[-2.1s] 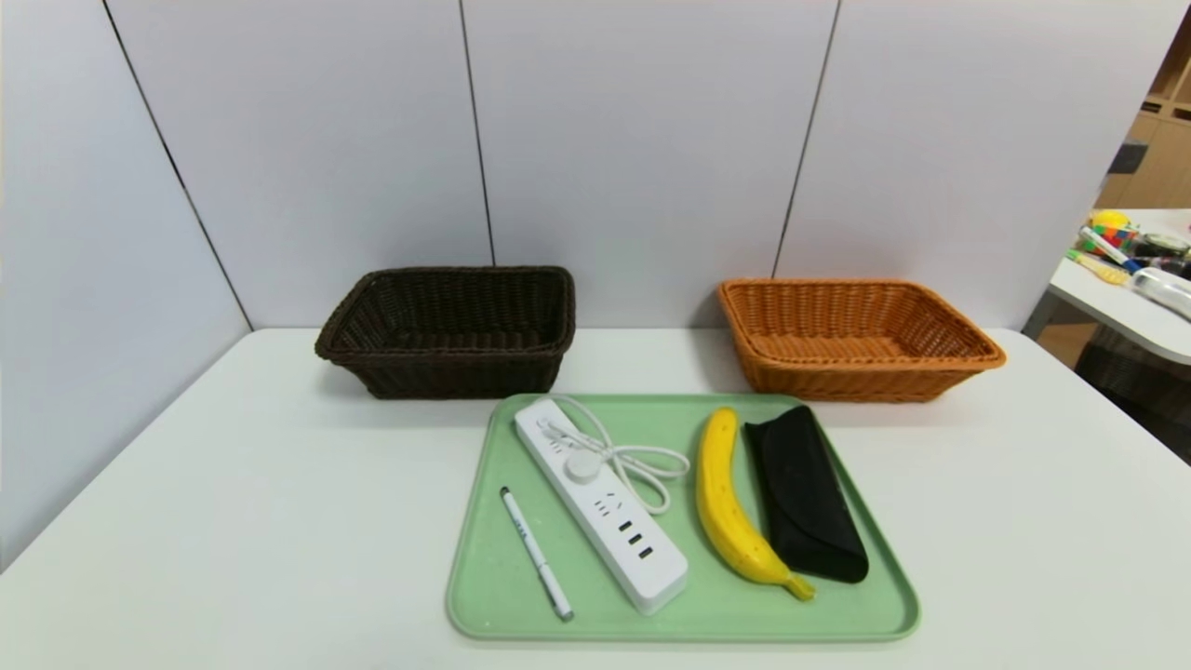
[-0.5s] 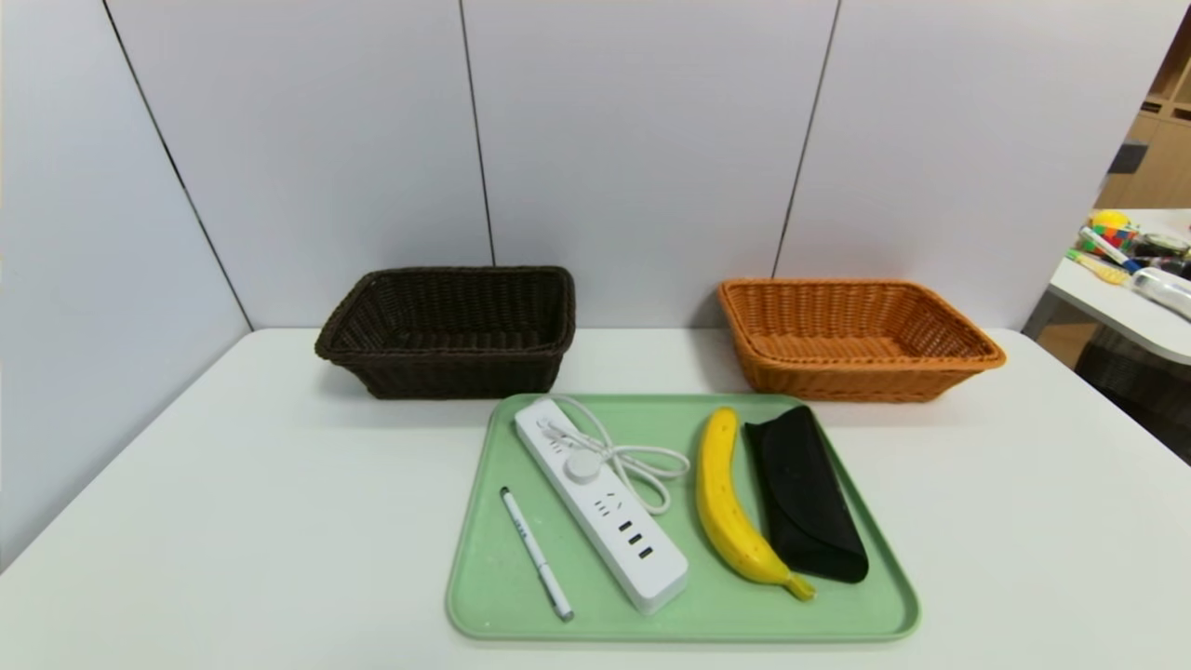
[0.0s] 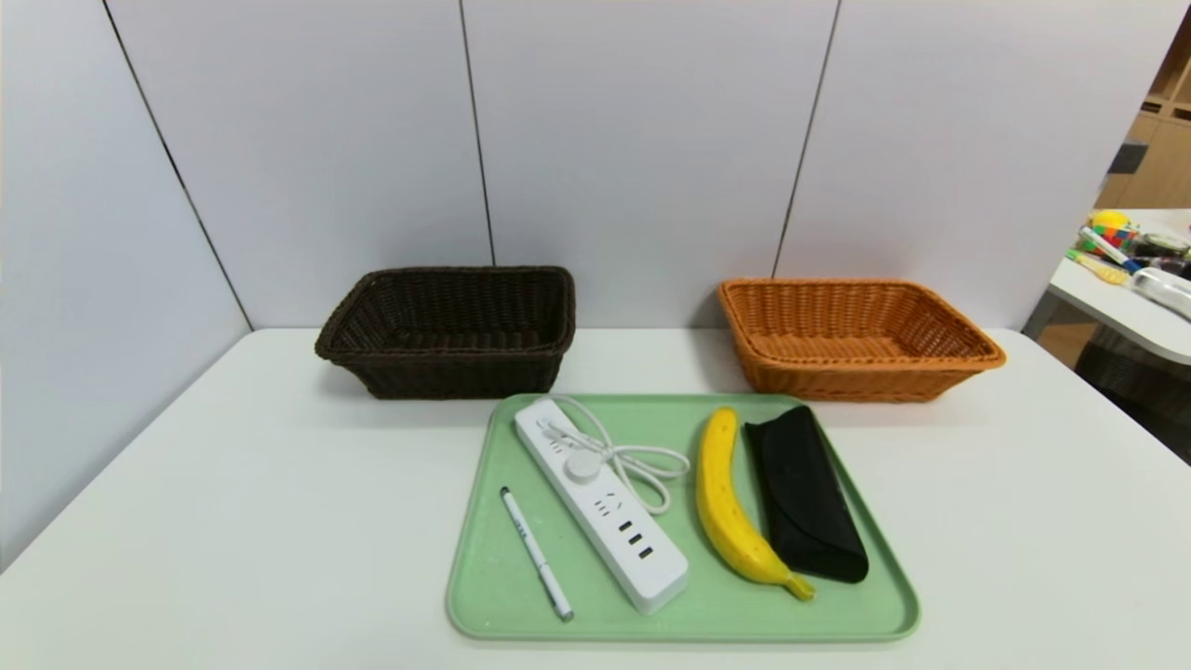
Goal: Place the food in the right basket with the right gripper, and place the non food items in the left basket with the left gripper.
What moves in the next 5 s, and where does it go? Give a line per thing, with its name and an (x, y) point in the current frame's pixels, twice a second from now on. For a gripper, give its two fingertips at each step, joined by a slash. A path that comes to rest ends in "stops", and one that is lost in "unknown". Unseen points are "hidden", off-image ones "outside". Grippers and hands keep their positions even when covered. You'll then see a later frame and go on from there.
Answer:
robot's left gripper: outside outside outside/(73, 650) (56, 495)/(179, 507) (163, 468)/(269, 482) (254, 466)/(353, 477) (288, 475)/(387, 489) (342, 487)/(445, 482) (357, 487)/(460, 482) (338, 493)/(443, 494) (333, 496)/(439, 497)
robot's right gripper: outside outside outside (1121, 563)/outside (1012, 514)/(1106, 481) (957, 486)/(1048, 461) (951, 485)/(1045, 469) (940, 486)/(1033, 468) (883, 465)/(975, 452) (778, 442)/(875, 435) (699, 458)/(795, 450)

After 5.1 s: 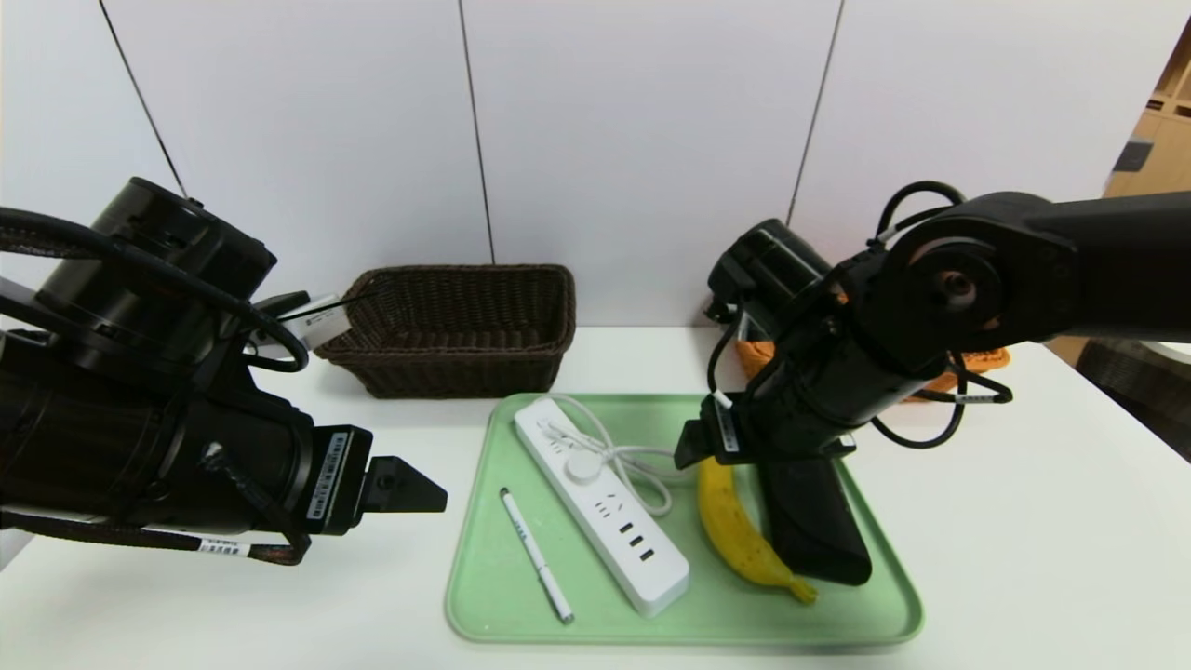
yellow banana: (733, 514) (733, 514) (733, 514) (733, 514) (734, 510) (744, 479) (776, 379) (811, 307) (850, 292) (861, 260) (865, 223)
robot's left gripper: (333, 496)/(439, 498) (332, 499)/(438, 501) (331, 502)/(437, 503) (330, 508)/(436, 510) (330, 508)/(436, 510) (324, 505)/(430, 507) (318, 503)/(425, 505) (317, 510)/(424, 513) stops
robot's right gripper: (687, 466)/(781, 456) (678, 499)/(769, 481) (684, 523)/(771, 492) (680, 534)/(766, 499) (704, 531)/(744, 514) (715, 509)/(740, 500) (749, 398)/(777, 393) (779, 314)/(806, 315) (825, 300)/(852, 302) (864, 254)/(888, 245) (873, 262)/(886, 241)

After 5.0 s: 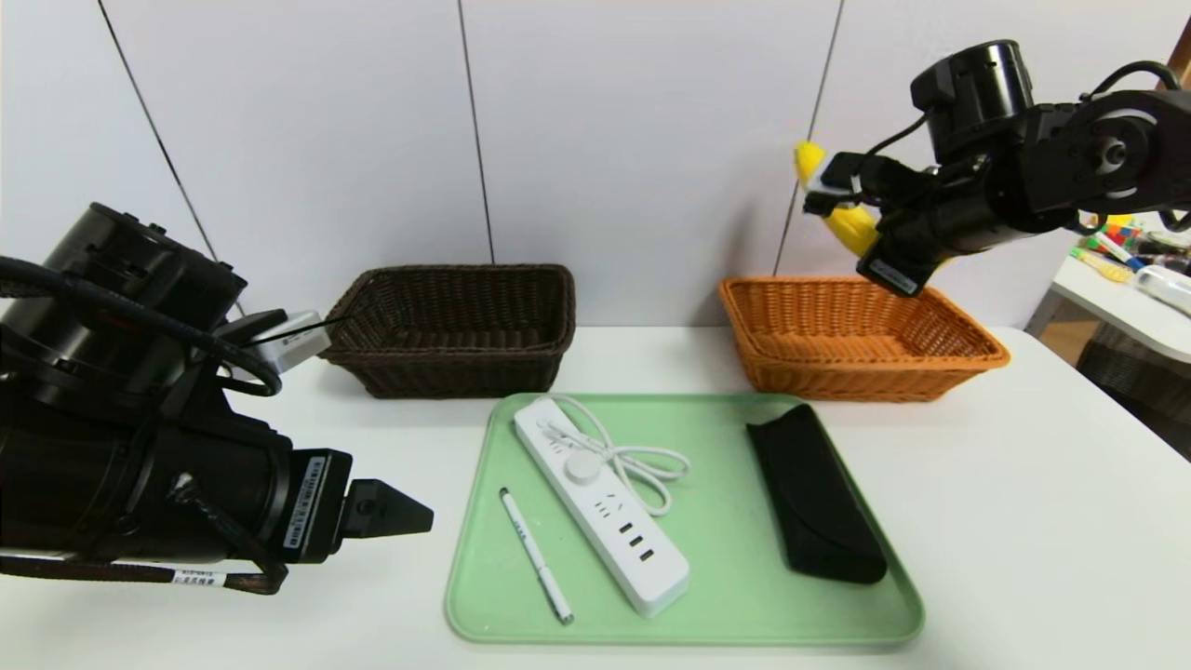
yellow banana: (865, 223) (843, 258) (843, 296) (843, 327) (843, 354) stops
robot's left gripper: (319, 515)/(425, 517) (322, 519)/(427, 521) (321, 523)/(426, 525) (321, 524)/(426, 527) (316, 519)/(421, 521) (303, 515)/(409, 518) (299, 502)/(403, 509) (352, 487)/(451, 503) (429, 498)/(532, 526) (490, 504)/(595, 513) (484, 501)/(586, 503)
robot's right gripper: (873, 262)/(886, 241) (878, 288)/(879, 265) (878, 320)/(878, 298) (877, 334)/(878, 288) (877, 322)/(887, 255) (881, 322)/(924, 252) (890, 359)/(983, 320) (953, 463)/(1072, 459) (959, 485)/(1081, 485) (911, 464)/(1025, 467) (892, 467)/(1003, 469)

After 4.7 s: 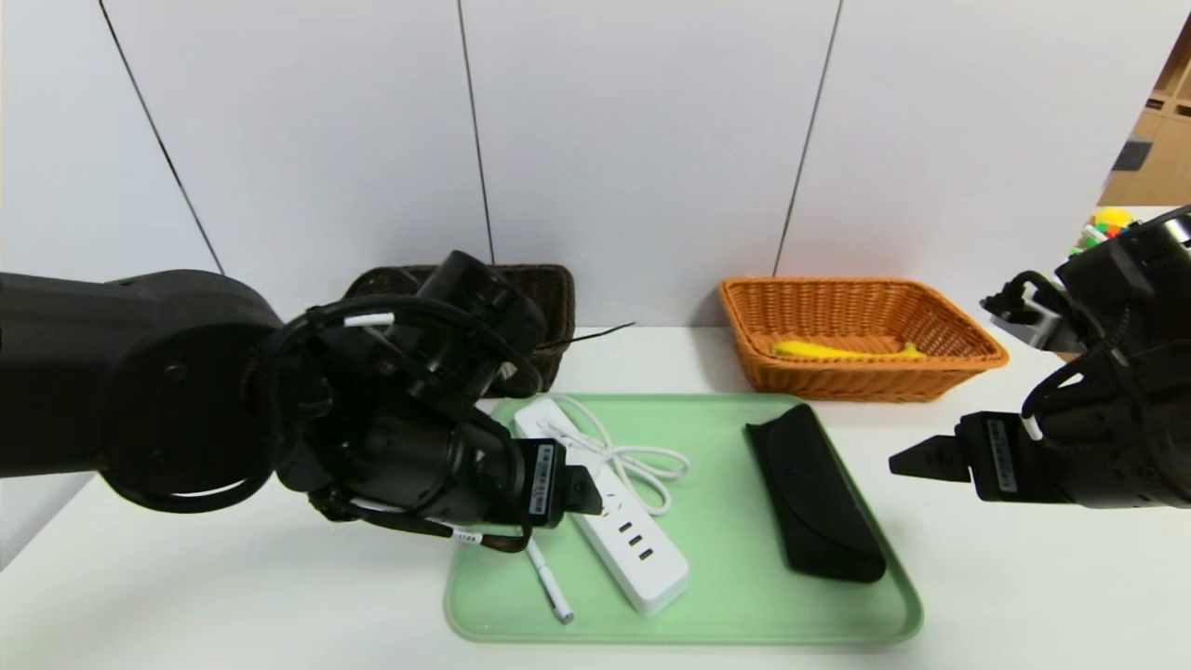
robot's left gripper: (491, 500)/(595, 503) (485, 505)/(588, 503) (476, 521)/(581, 517) (486, 530)/(592, 529) (484, 537)/(589, 537) (491, 544)/(597, 548) (490, 551)/(595, 557) (491, 548)/(594, 554) (491, 544)/(592, 549) (497, 545)/(579, 548) (527, 552)/(547, 552)
robot's right gripper: (901, 470)/(1014, 472) (889, 466)/(999, 468) (888, 470)/(998, 472) (887, 469)/(998, 474) (887, 470)/(998, 475) (887, 471)/(997, 476) (888, 477)/(999, 482) (887, 481)/(998, 486) stops

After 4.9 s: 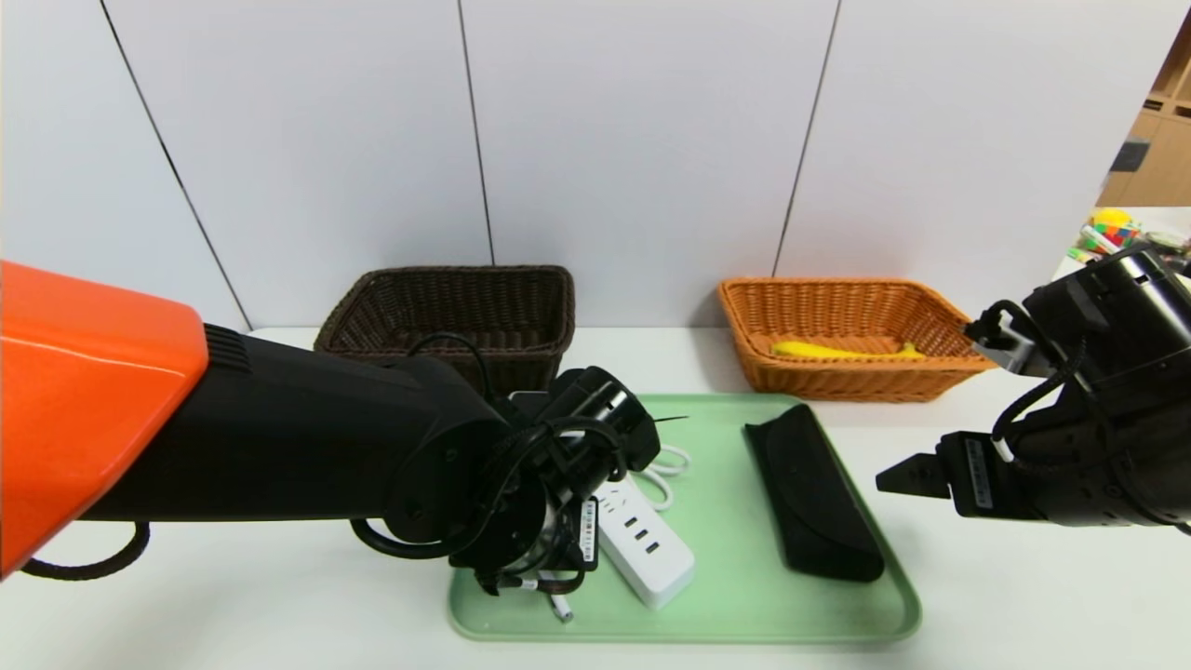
white pen: (538, 553) (509, 515) (479, 477) (452, 432) (432, 361) (420, 300) (437, 284) (445, 286) (441, 302) (448, 336) hidden
robot's left gripper: (515, 550)/(561, 552) (533, 552)/(539, 552) (496, 522)/(501, 522) (463, 415)/(469, 415) (427, 328)/(432, 330) (422, 290)/(425, 293) (448, 263)/(451, 266) (449, 285)/(450, 289) (450, 306)/(451, 309) (442, 294)/(452, 312) (427, 251)/(458, 289)
robot's right gripper: (889, 487)/(999, 493) (889, 486)/(999, 492) (891, 485)/(1001, 491) (893, 481)/(1003, 487) (893, 475)/(1003, 481) (895, 469)/(1005, 475) (896, 467)/(1005, 470) stops

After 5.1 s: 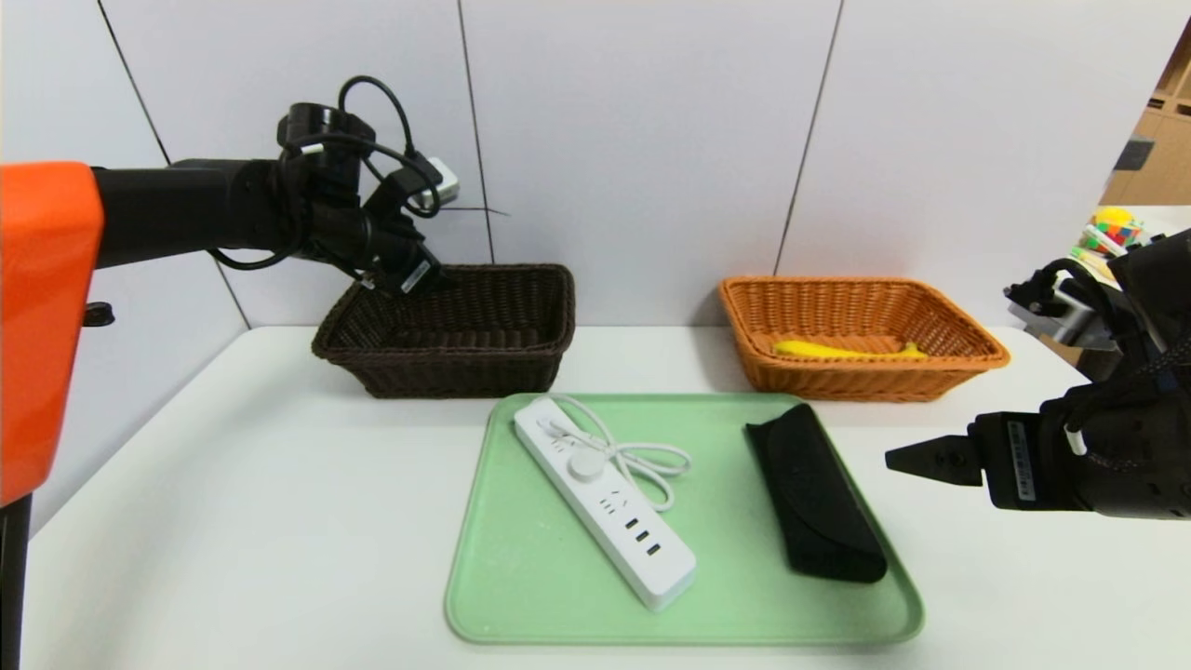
robot's left gripper: (420, 239)/(459, 276) (430, 258)/(492, 285) (473, 311)/(544, 362) (517, 378)/(575, 471) (550, 415)/(576, 533) (583, 442)/(593, 563) (605, 416)/(640, 515) (619, 389)/(674, 468) (634, 400)/(679, 484) (625, 384)/(666, 469) (600, 399)/(647, 485)
robot's right gripper: (897, 465)/(1006, 465) (899, 469)/(1010, 470) (907, 483)/(1018, 485) (909, 487)/(1021, 490) (913, 489)/(1025, 492) (915, 497)/(1027, 499) (913, 499)/(1026, 502) (914, 504)/(1026, 507) (917, 511)/(1029, 514) (921, 515)/(1034, 518) (912, 507)/(1022, 510)

